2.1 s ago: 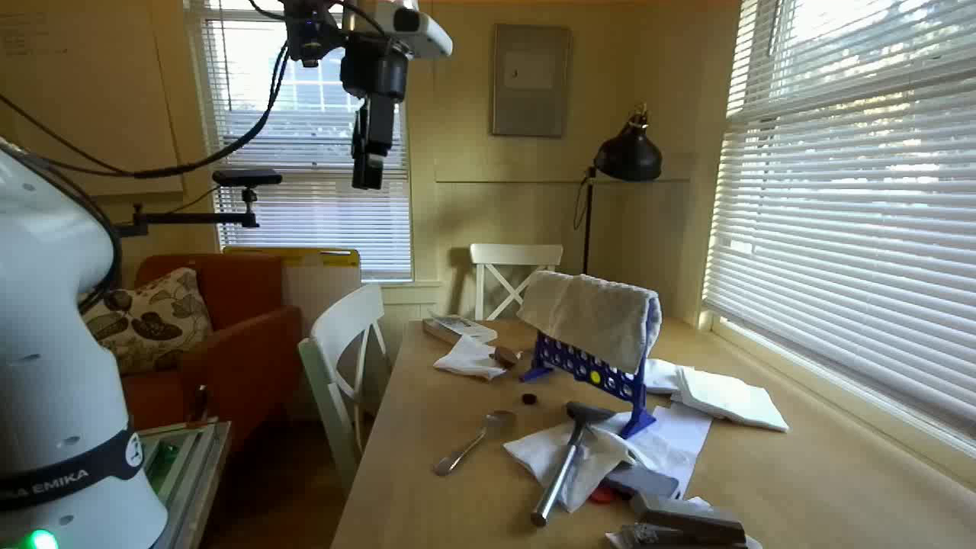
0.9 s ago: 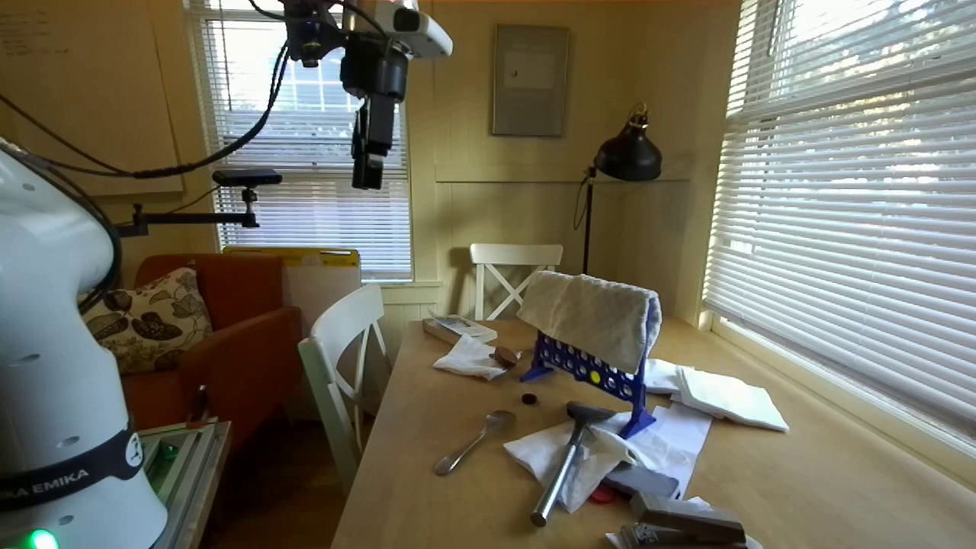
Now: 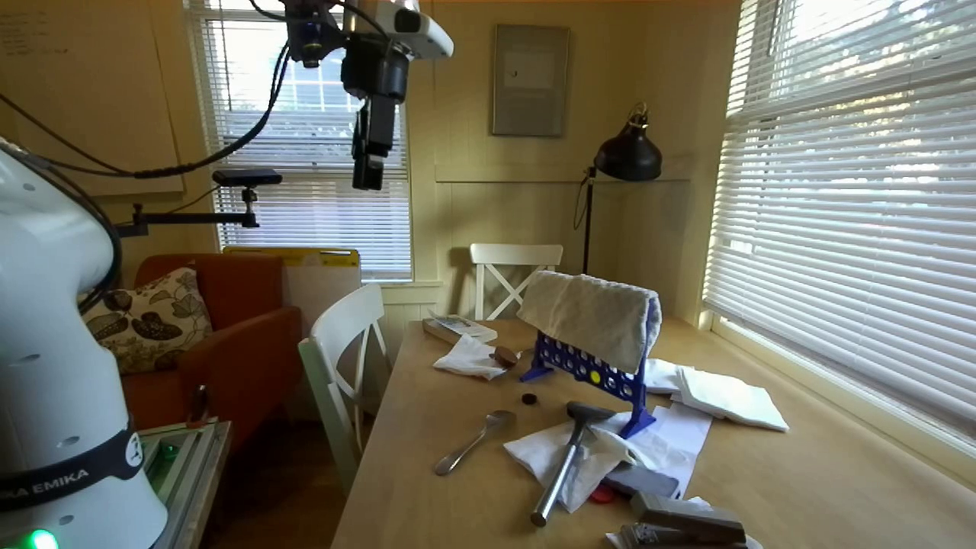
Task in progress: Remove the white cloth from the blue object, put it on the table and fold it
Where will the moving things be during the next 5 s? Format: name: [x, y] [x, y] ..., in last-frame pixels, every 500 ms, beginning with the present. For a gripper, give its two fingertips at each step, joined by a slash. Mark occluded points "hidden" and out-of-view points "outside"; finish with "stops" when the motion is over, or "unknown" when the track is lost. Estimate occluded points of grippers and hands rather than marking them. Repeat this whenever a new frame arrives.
gripper: [374, 188]/[364, 190] [429, 205]/[416, 196] [502, 227]/[480, 207] [517, 235]/[492, 213] [522, 235]/[498, 211] [542, 243]/[513, 208] [603, 243]/[566, 211] [609, 247]/[570, 215] [625, 264]/[584, 233] [657, 279]/[613, 250] [670, 297]/[628, 267]

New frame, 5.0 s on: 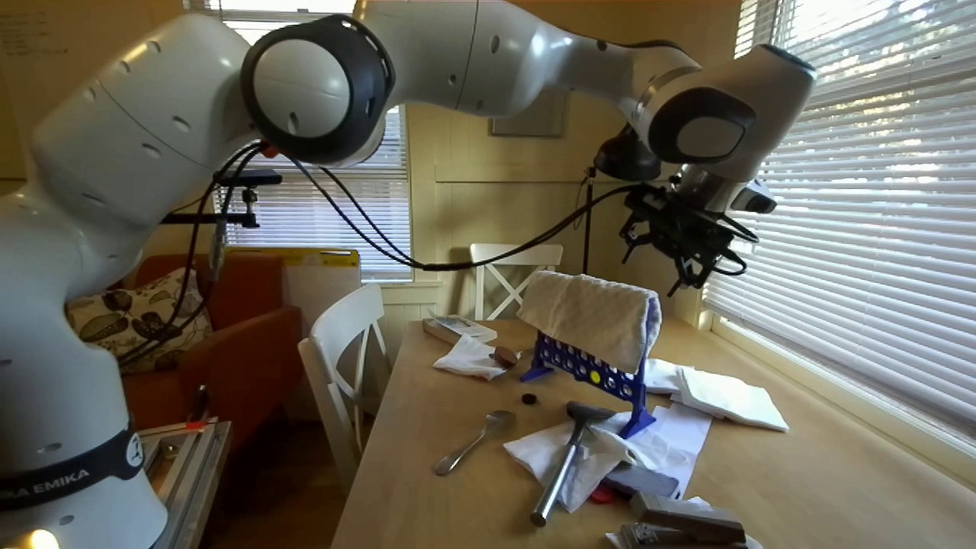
gripper: [670, 297]/[628, 267] [679, 309]/[643, 272] [656, 318]/[624, 279] [654, 311]/[625, 274] [668, 304]/[636, 266] [659, 314]/[630, 275] [657, 304]/[638, 278] [656, 296]/[649, 287] [673, 306]/[655, 282] [664, 303]/[655, 291] [667, 308]/[658, 296]

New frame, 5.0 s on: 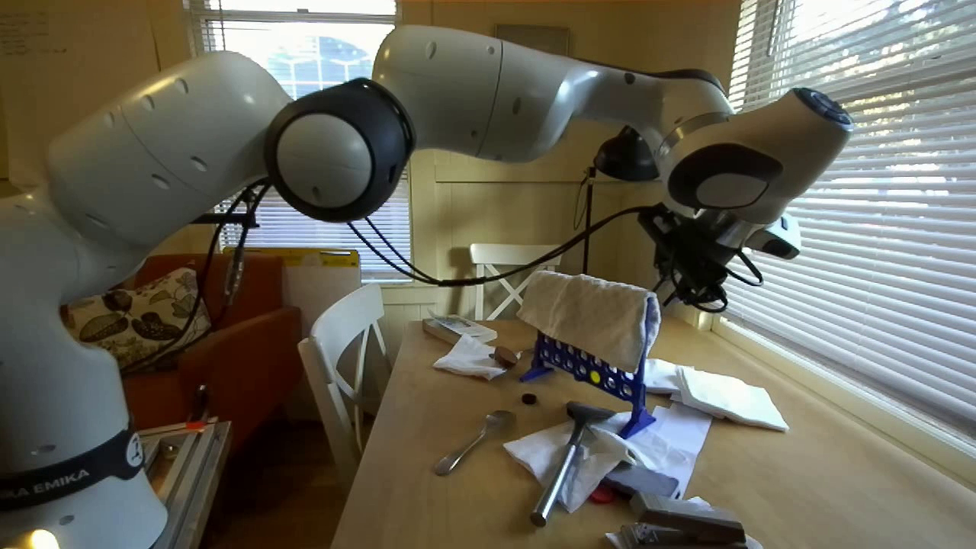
white cloth: [592, 317] [592, 317] [592, 317] [592, 317] [591, 317] [588, 309] [580, 264] [529, 241] [490, 262] [505, 291] [481, 293]
gripper: [667, 308]/[658, 296] [670, 310]/[659, 296] [668, 305]/[654, 290] [655, 303]/[644, 290] [649, 299]/[647, 297] [632, 282]/[631, 280] [582, 217]/[581, 216] [517, 155]/[515, 153] [494, 175]/[493, 174] [498, 204]/[497, 203] [495, 205]/[493, 204]

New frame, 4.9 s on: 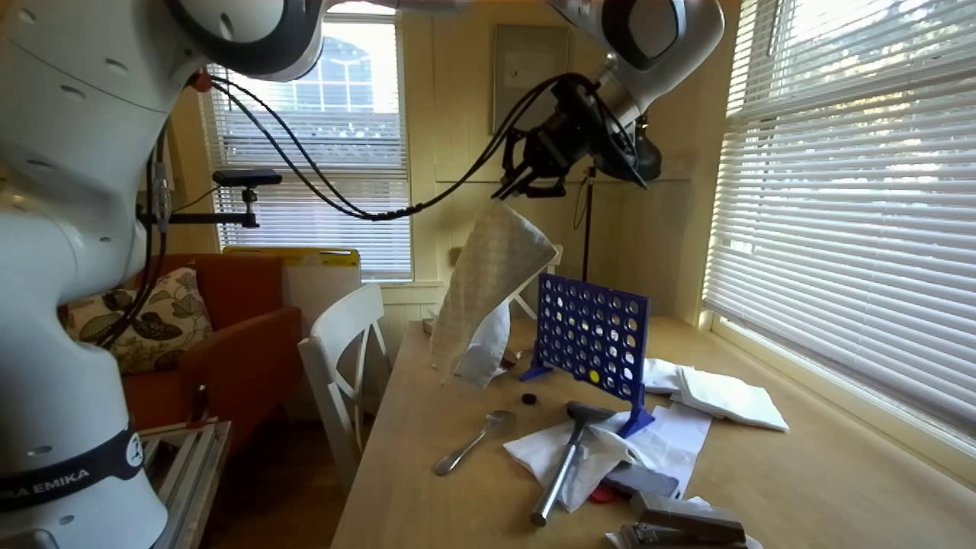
white cloth: [482, 291] [475, 303] [422, 311] [375, 342] [328, 374] [347, 408] [400, 392] [457, 375] [486, 380] [489, 401] [490, 403]
gripper: [497, 204]/[495, 203] [468, 221]/[467, 219] [416, 229]/[415, 227] [352, 239]/[351, 237] [325, 274]/[324, 272] [357, 322]/[356, 320] [426, 325]/[424, 323] [490, 311]/[488, 310] [514, 323]/[510, 322] [523, 321]/[495, 316] [473, 340]/[429, 323]

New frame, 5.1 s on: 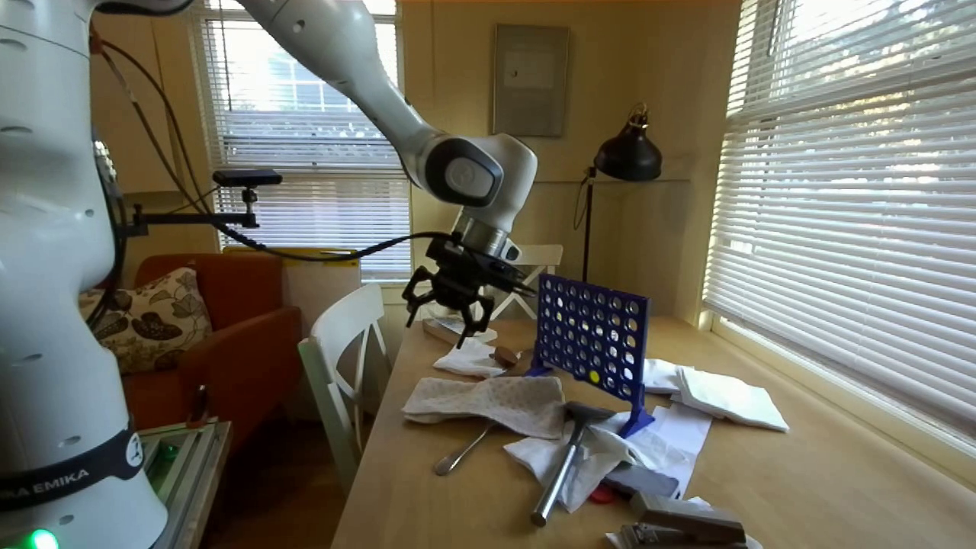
gripper: [458, 347]/[412, 328] [451, 351]/[404, 332] [443, 363]/[396, 357] [433, 359]/[390, 359] [427, 360]/[384, 361] [431, 353]/[390, 357] [428, 361]/[388, 366] [431, 379]/[390, 384] [431, 394]/[402, 398] [427, 400]/[409, 403] [418, 401]/[416, 401]

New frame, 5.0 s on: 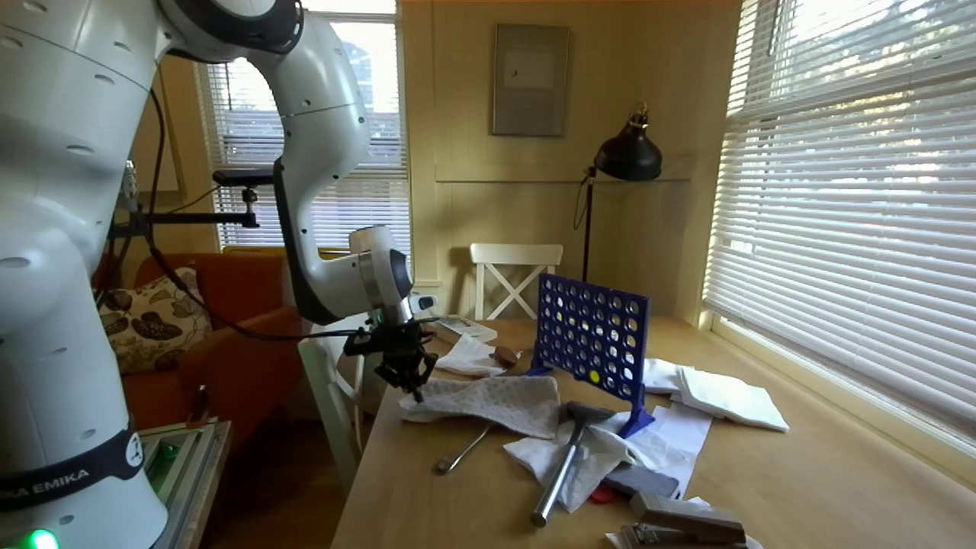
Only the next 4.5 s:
white cloth: [485, 403] [445, 401] [451, 398] [474, 387] [491, 383] [498, 384] [502, 392] [505, 400] stops
gripper: [418, 401]/[416, 401] [379, 401]/[376, 402] [388, 381]/[385, 381] [440, 345]/[437, 346] [478, 330]/[475, 331] [486, 334]/[484, 334] [504, 356]/[502, 356] [497, 388]/[495, 388] [517, 387]/[515, 387] [529, 396]/[513, 396]

